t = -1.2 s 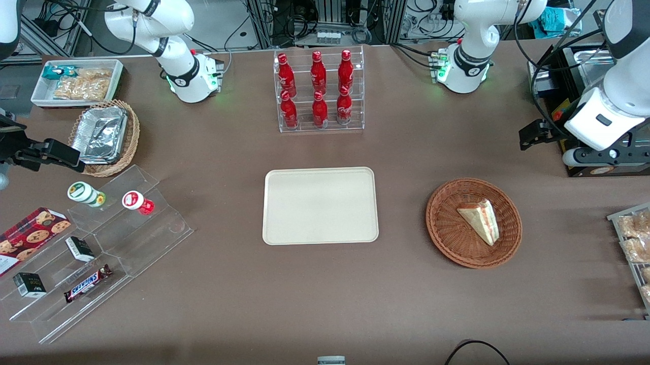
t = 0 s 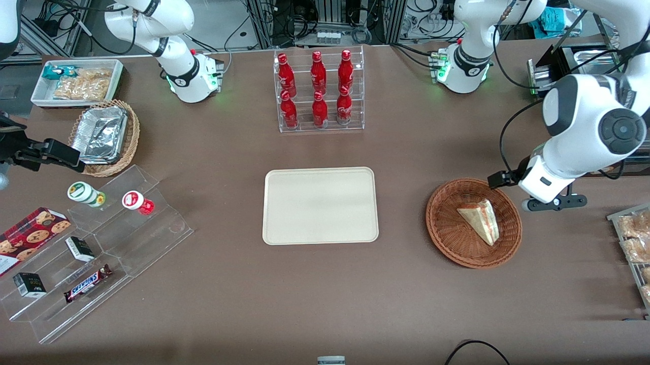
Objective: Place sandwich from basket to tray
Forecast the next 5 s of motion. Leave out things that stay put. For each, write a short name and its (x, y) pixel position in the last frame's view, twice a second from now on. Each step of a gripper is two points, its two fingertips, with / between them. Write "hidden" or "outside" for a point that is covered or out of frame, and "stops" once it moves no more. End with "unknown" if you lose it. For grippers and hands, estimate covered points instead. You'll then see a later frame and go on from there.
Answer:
triangular wrapped sandwich: (480, 220) (480, 220) (481, 219) (482, 218) (478, 210) (429, 214) (368, 213) (332, 208) (322, 203) stops
gripper: (493, 186)/(525, 183) (485, 210)/(508, 193) (476, 220)/(494, 201) (479, 213)/(488, 204) (479, 201)/(483, 199) (427, 202)/(432, 201) (365, 199)/(369, 198) (328, 195)/(332, 195) (321, 188)/(325, 187) (316, 190)/(323, 189) (311, 188)/(338, 185)

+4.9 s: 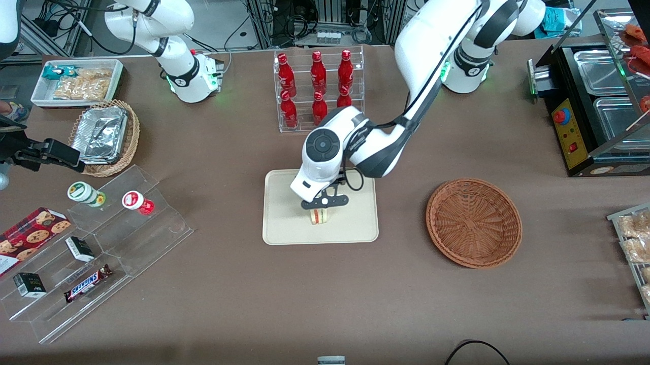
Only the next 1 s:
gripper: (309, 189)/(332, 186) (357, 185)/(388, 175) (421, 186)/(454, 177)

